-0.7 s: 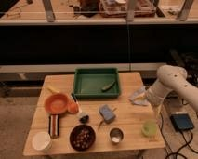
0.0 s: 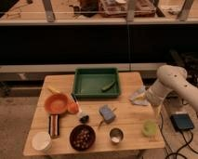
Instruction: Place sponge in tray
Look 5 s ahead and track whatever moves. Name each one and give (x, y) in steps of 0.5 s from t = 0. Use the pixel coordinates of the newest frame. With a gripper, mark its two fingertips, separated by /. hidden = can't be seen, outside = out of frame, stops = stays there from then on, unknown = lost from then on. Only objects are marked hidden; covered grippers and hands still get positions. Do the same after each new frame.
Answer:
robot's right gripper: (152, 116)/(133, 102) (152, 116)/(133, 102) (152, 116)/(133, 102) (153, 115)/(133, 101) (151, 110)/(131, 99) (149, 108)/(128, 99) (131, 106)/(109, 106) (126, 105)/(104, 109) (123, 106)/(102, 111) (116, 109)/(97, 115) (112, 112)/(101, 115)

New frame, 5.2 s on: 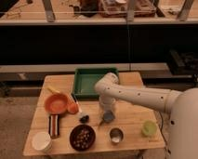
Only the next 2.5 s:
blue-gray sponge: (108, 114) (110, 107) (112, 99) (102, 87) (93, 79) (84, 86)
robot's right gripper: (111, 112)/(103, 115) (111, 111)/(108, 112) (114, 101)/(111, 101) (100, 85)/(97, 86) (95, 77)/(84, 78) (91, 83)/(74, 84)

